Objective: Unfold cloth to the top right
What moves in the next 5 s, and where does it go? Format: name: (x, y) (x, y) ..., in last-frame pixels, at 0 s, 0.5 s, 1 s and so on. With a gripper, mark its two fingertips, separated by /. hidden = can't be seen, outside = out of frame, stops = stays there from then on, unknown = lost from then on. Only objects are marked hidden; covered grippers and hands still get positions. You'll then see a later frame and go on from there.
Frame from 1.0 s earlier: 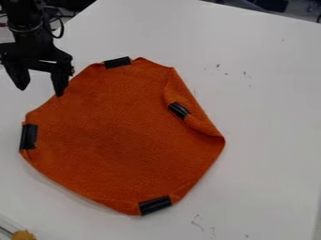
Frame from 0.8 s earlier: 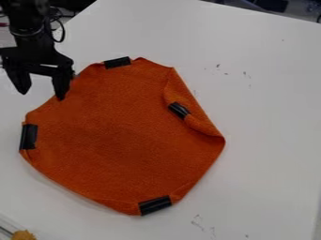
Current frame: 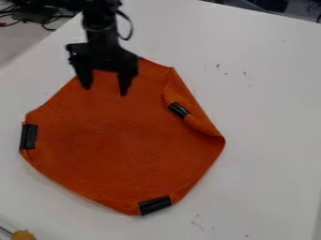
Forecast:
orange cloth with black tape: (123, 136) (123, 136) (123, 136) (123, 136) (124, 136) (125, 135) (127, 134) (130, 133) (138, 130) (146, 128) (152, 127)
black robot gripper: (87, 89)/(123, 96) (142, 110)/(179, 117) (169, 104)/(204, 113) (162, 99)/(196, 109) (161, 104)/(191, 112) (173, 100)/(195, 106) (186, 96)/(199, 100) (198, 93)/(206, 95) (208, 91)/(225, 95) (218, 90)/(243, 95) (227, 90)/(259, 96)

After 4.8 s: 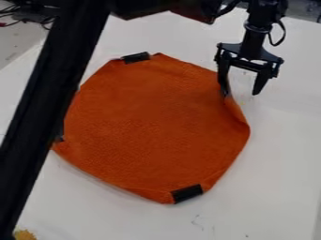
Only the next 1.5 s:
black robot gripper: (224, 89)/(255, 95) (232, 90)/(264, 98) (240, 91)/(274, 100) (246, 92)/(281, 102)

